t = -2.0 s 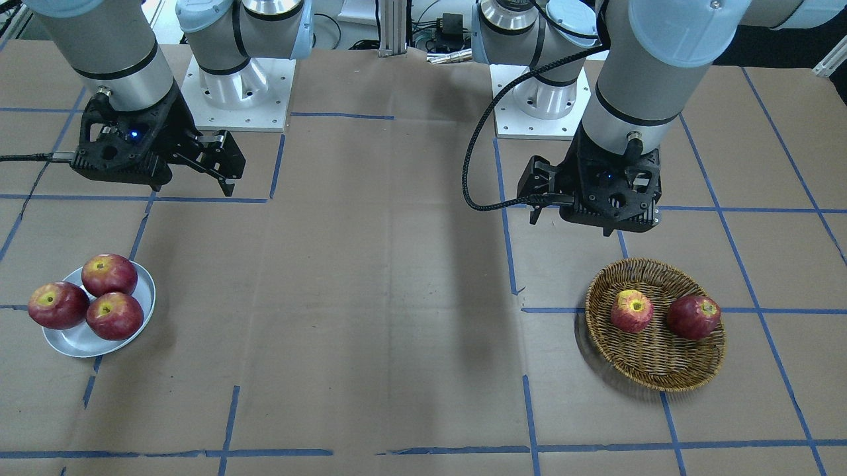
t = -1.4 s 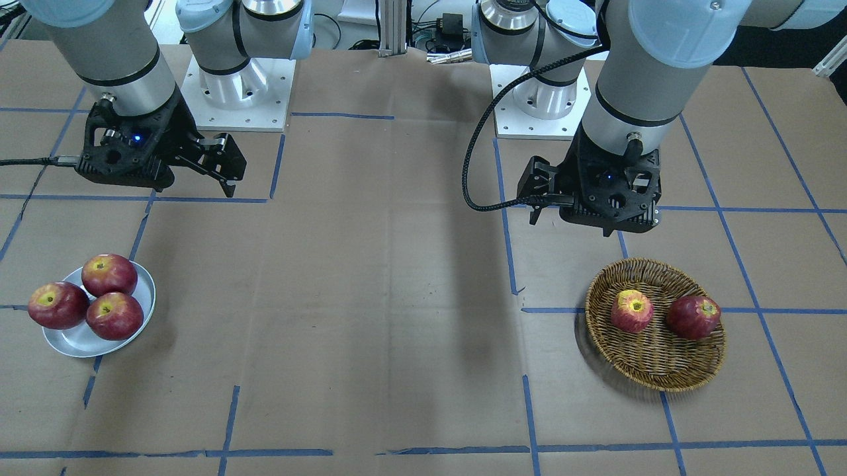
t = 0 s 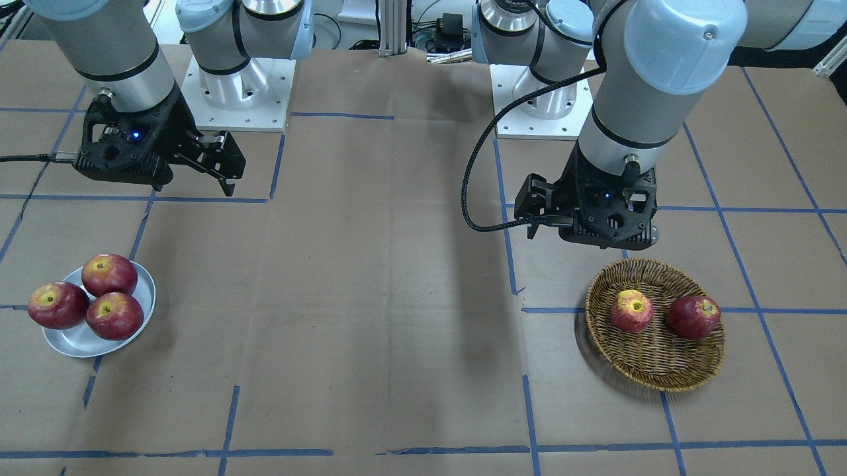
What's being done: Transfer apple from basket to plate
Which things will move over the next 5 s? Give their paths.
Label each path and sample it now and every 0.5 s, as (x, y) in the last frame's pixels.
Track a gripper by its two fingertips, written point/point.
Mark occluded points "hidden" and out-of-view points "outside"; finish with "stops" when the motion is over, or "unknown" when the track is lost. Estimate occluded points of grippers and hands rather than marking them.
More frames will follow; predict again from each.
red-yellow apple: (631, 311) (631, 311) (631, 311) (631, 311) (631, 311) (631, 311) (632, 311) (633, 310) (634, 310) (560, 301) (441, 286)
robot's left gripper: (598, 242)/(532, 233) (598, 246)/(533, 237) (620, 264)/(560, 254) (659, 302)/(604, 291) (658, 313)/(608, 304) (658, 314)/(611, 307) (648, 316)/(603, 310) (641, 319)/(606, 314) (647, 317)/(616, 314) (577, 308)/(542, 307) (460, 290)/(428, 290)

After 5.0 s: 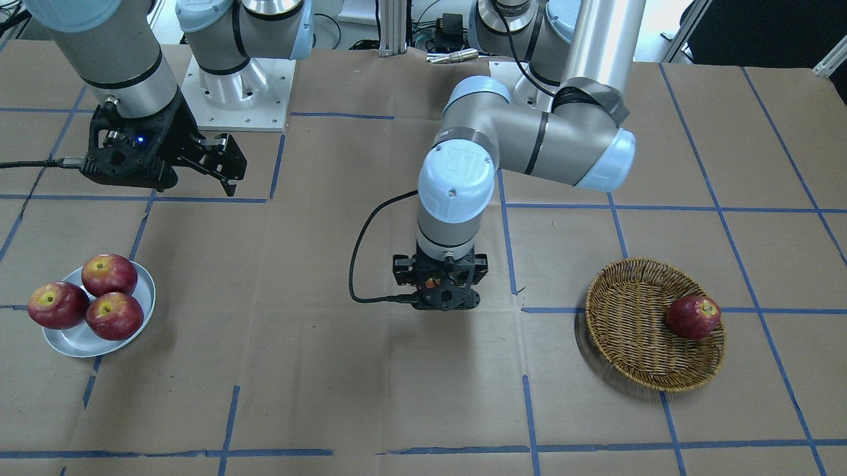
red-yellow apple: (434, 286) (404, 293) (397, 302) (394, 309) stops
robot's left gripper: (455, 289)/(424, 289) (411, 303)/(382, 303) (408, 312)/(378, 311) (409, 312)/(373, 311) (421, 303)/(370, 301) (505, 253)/(444, 253) (628, 183)/(560, 182) (659, 164)/(589, 159) (645, 164)/(579, 159) stops
robot's right gripper: (230, 189)/(166, 185) (230, 189)/(166, 185) (230, 189)/(166, 185) (230, 189)/(166, 185) (230, 189)/(166, 185) (230, 189)/(167, 185) (230, 190)/(167, 185) (230, 190)/(167, 186) (237, 212)/(172, 207) (324, 255)/(261, 249) (399, 294)/(342, 288)

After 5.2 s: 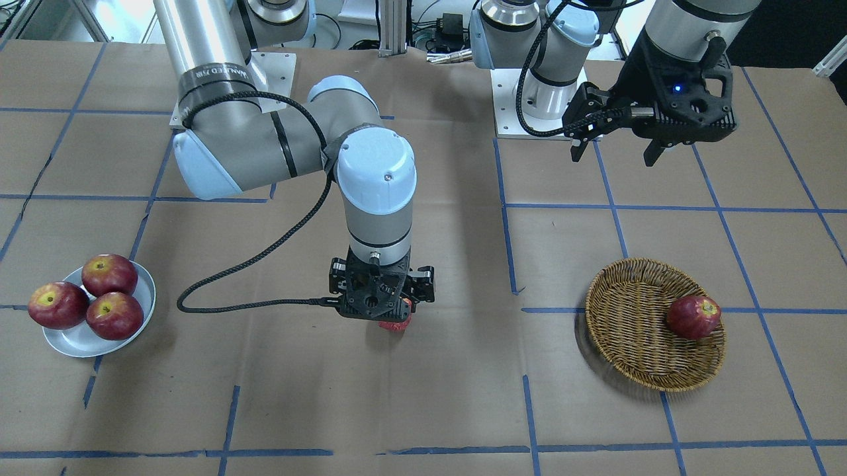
red-yellow apple: (394, 309) (394, 309) (394, 309) (394, 309) (312, 299) (223, 288) (134, 277) (104, 277) (84, 279) (66, 282) (71, 287)
robot's right gripper: (409, 303)/(355, 297) (415, 308)/(365, 304) (413, 308)/(365, 304) (415, 318)/(373, 314) (407, 317)/(380, 315) (313, 307)/(281, 305) (166, 282)/(131, 282) (92, 276)/(58, 278) (89, 292)/(58, 294) (93, 287)/(62, 289) (97, 285)/(40, 288)

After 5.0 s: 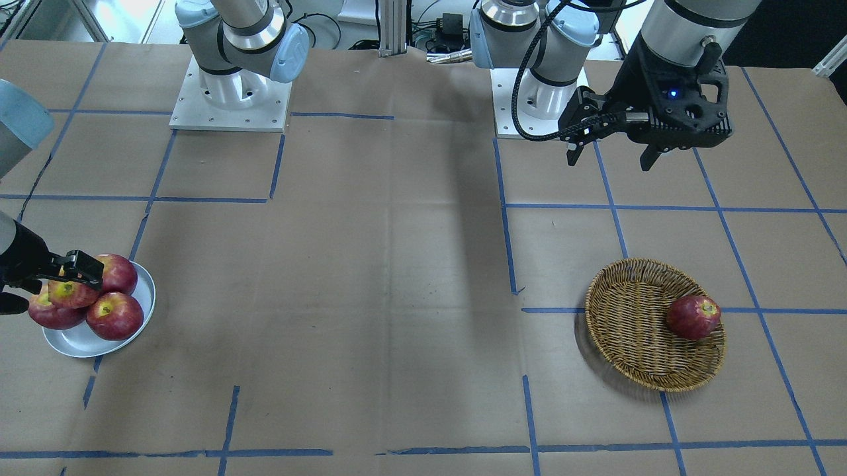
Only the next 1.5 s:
robot's right gripper: (96, 285)/(39, 288) (78, 281)/(13, 286) (141, 220)/(75, 220) (219, 187)/(153, 183)

